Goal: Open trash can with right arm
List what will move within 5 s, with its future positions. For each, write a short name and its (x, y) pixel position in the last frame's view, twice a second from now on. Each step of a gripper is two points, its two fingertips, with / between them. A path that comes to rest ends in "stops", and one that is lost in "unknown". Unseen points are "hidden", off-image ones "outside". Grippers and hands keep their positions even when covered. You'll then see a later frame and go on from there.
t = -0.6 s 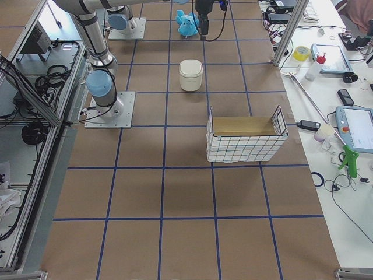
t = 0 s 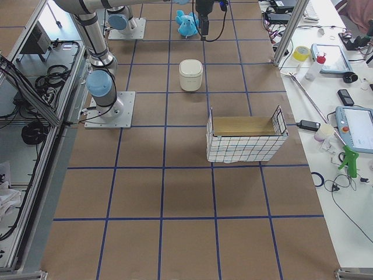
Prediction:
cream trash can lid: (191, 66) (191, 66) (191, 66) (191, 65) (191, 63) (191, 61) (191, 59) stops
black robot gripper: (203, 40)/(203, 38) (200, 48)/(200, 47) (196, 57)/(196, 56) (194, 63)/(194, 62) (195, 62)/(195, 61) (196, 61)/(196, 60) (197, 59)/(197, 58) (202, 44)/(202, 43) (205, 37)/(205, 35) stops

